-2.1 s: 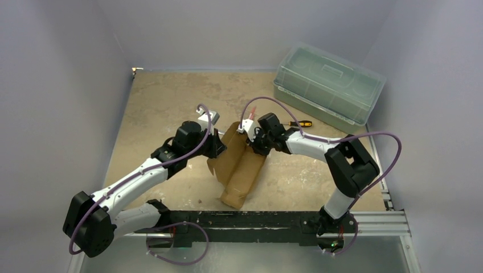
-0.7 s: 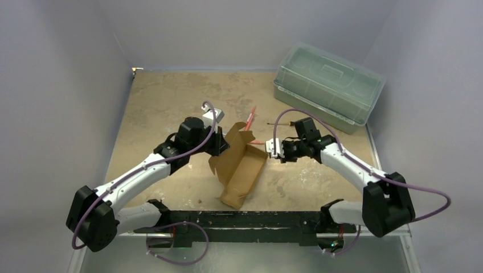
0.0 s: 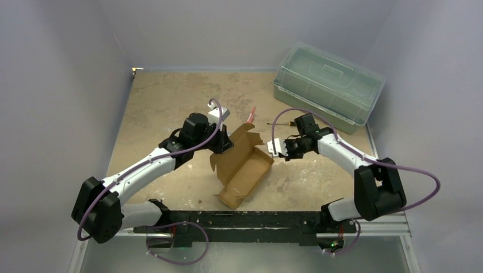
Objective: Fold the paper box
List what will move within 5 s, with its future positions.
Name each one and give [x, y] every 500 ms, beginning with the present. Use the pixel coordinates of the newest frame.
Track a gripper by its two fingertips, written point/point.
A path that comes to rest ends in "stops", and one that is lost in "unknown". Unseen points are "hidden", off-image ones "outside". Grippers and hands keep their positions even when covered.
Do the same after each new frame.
brown cardboard box: [241, 164] [241, 164] [242, 162] [243, 160] [245, 159] [246, 156] [245, 151] [247, 140] [247, 141] [246, 142] [247, 146]
robot's left gripper: [233, 144]/[233, 144] [236, 143]/[236, 143] [238, 142]/[238, 143] [237, 138]/[237, 138] [238, 138]/[238, 138] [239, 135]/[239, 136] [218, 120]/[235, 126] [208, 160]/[214, 160] [220, 151]/[228, 153] [219, 143]/[225, 145] [224, 146]/[225, 147]
robot's right gripper: [283, 156]/[283, 155] [277, 173]/[277, 173] [274, 166]/[273, 166] [273, 152]/[276, 129] [265, 149]/[273, 135] [267, 145]/[267, 145] [270, 143]/[270, 143] [272, 138]/[273, 138] [271, 140]/[272, 140] [269, 142]/[269, 142] [266, 145]/[266, 145]

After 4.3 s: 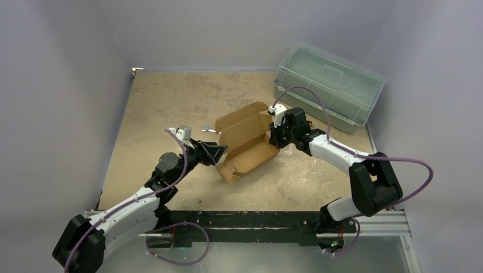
brown cardboard box: [246, 141] [247, 145] [247, 149] [248, 152] [250, 143] stops
robot's left gripper: [217, 142]/[226, 146] [222, 144]/[222, 144] [231, 153]/[231, 153] [226, 144]/[230, 148] [213, 152]/[214, 152] [221, 162]/[222, 162] [218, 158]/[220, 158] [223, 160]/[224, 160] [226, 165]/[226, 165] [229, 166]/[230, 166] [223, 157]/[223, 157]

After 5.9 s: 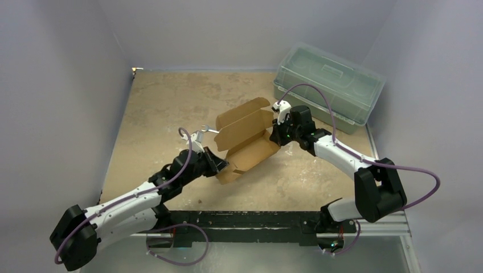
robot's left gripper: [228, 162]/[228, 162] [220, 163]/[220, 163] [224, 157]/[224, 157] [229, 156]/[229, 156] [230, 151]/[230, 151] [230, 150]/[230, 150] [228, 159]/[228, 159] [217, 164]/[221, 163] [216, 173]/[223, 171] [221, 172]/[222, 172] [223, 168]/[223, 168]

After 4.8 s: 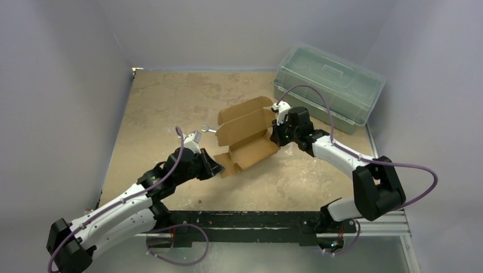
brown cardboard box: [248, 136] [242, 140] [241, 142] [241, 144] [241, 146] stops
robot's left gripper: [223, 167]/[223, 167] [225, 168]/[226, 168] [227, 168]/[229, 167] [226, 164]/[230, 163] [227, 165]/[232, 164] [227, 167]/[234, 166] [227, 165]/[236, 163] [226, 168]/[235, 165] stops
robot's right gripper: [271, 138]/[271, 138] [266, 141]/[266, 141] [266, 146]/[266, 145] [265, 147]/[266, 146] stops

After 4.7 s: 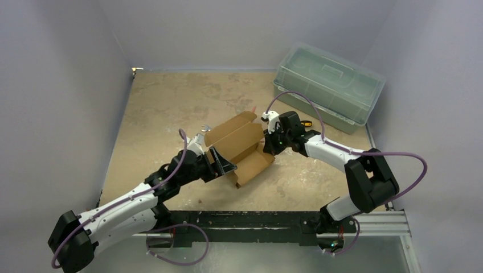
brown cardboard box: [240, 148] [240, 148] [240, 148] [240, 149] [239, 150] [239, 149] [240, 147] [239, 143] [238, 143] [241, 140] [245, 136]
robot's left gripper: [224, 172]/[236, 166] [223, 171]/[233, 167] [224, 173]/[230, 169] [228, 170]/[233, 168] [230, 172]/[233, 170] [228, 172]/[233, 169] [228, 169]/[234, 167] [225, 170]/[233, 168] [220, 164]/[230, 162] [203, 173]/[209, 171] [216, 179]/[220, 178]
robot's right gripper: [264, 150]/[264, 150] [264, 150]/[264, 150] [264, 150]/[264, 150] [263, 150]/[263, 150] [263, 152]/[263, 151] [263, 150]/[263, 150] [263, 143]/[263, 142] [263, 141]/[263, 141] [263, 141]/[263, 141] [268, 138]/[268, 138] [270, 137]/[270, 137]

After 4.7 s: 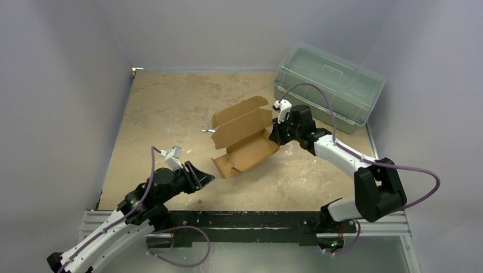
brown cardboard box: [244, 136] [245, 136] [246, 136] [243, 137] [241, 139] [239, 140] [237, 142] [235, 144] [234, 145] [240, 146] [238, 144]
robot's left gripper: [209, 178]/[214, 177] [221, 177]/[226, 176] [225, 168]/[229, 169] [226, 168]/[232, 168] [226, 169]/[233, 166] [225, 167]/[232, 165] [225, 171]/[230, 168] [226, 172]/[230, 171] [223, 174]/[224, 174] [221, 165]/[222, 165] [213, 160]/[214, 160]
robot's right gripper: [270, 137]/[270, 137] [269, 138]/[270, 138] [268, 139]/[269, 139] [266, 140]/[267, 140] [265, 141]/[265, 140] [263, 142]/[263, 142] [262, 144]/[262, 144] [261, 146]/[261, 145] [259, 147]/[260, 146] [251, 155]/[263, 140] [265, 153]/[273, 136]

